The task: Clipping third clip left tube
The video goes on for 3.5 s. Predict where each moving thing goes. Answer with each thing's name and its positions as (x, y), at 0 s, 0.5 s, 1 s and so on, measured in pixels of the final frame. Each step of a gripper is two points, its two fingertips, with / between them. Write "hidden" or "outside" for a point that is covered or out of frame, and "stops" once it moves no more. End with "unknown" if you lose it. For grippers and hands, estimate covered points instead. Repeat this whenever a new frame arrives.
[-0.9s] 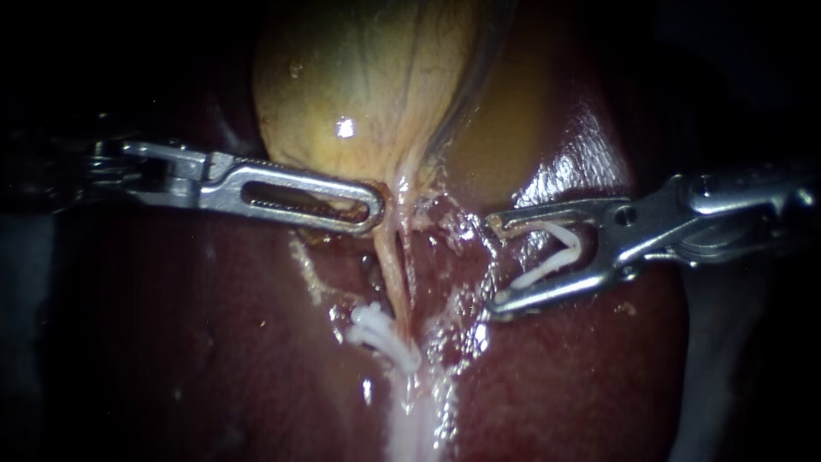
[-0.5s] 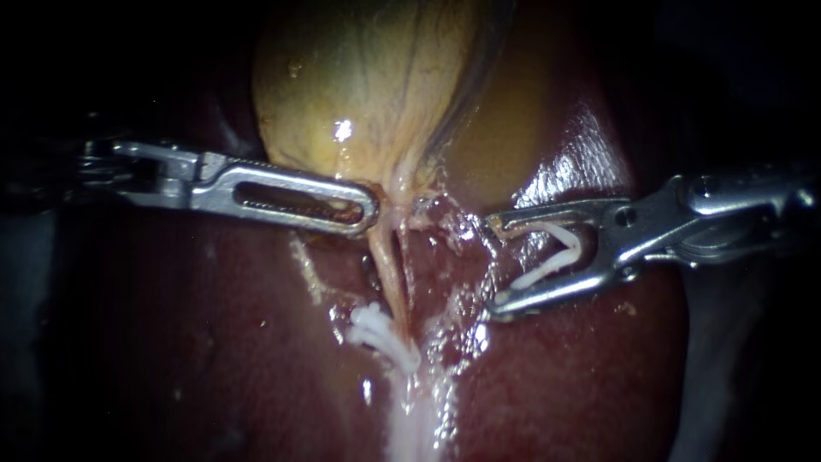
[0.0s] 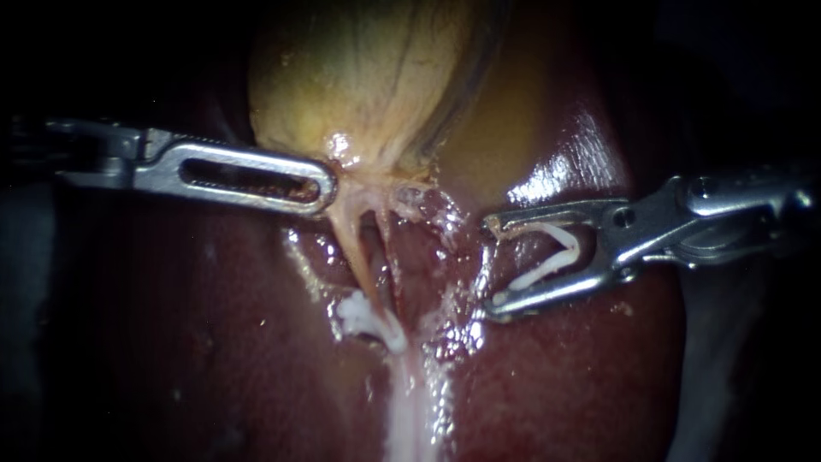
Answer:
white surgical clip: (546, 252) (530, 250) (449, 250) (396, 261) (363, 266) (357, 252) (351, 239) (346, 228)
right gripper: (488, 222)/(489, 311) (472, 221)/(471, 309) (396, 216)/(386, 303) (362, 230)/(335, 308) (323, 239)/(305, 307) (319, 230)/(296, 280) (315, 221)/(287, 253) (312, 214)/(280, 231)

